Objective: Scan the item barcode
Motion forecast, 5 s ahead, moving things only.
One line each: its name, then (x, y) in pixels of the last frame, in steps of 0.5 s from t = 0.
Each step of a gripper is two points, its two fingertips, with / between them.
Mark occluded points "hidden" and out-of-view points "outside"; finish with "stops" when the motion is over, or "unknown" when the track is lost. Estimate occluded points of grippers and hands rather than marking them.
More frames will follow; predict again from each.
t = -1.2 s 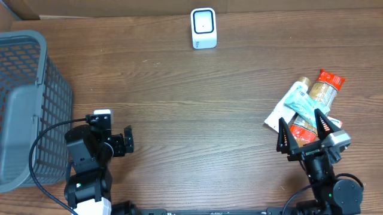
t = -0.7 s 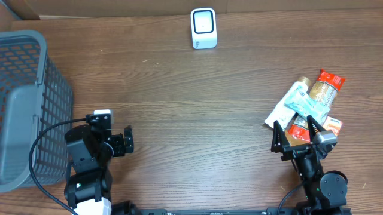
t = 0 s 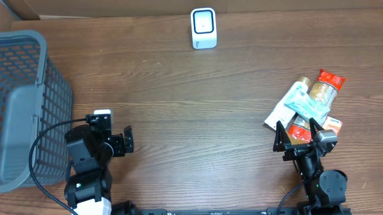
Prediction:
robot's left gripper: (97, 128)/(128, 127) (97, 128)/(128, 127) (97, 128)/(128, 127) (97, 128)/(129, 127) (109, 111)/(144, 117) (120, 118)/(153, 125) (123, 121)/(155, 128) stops

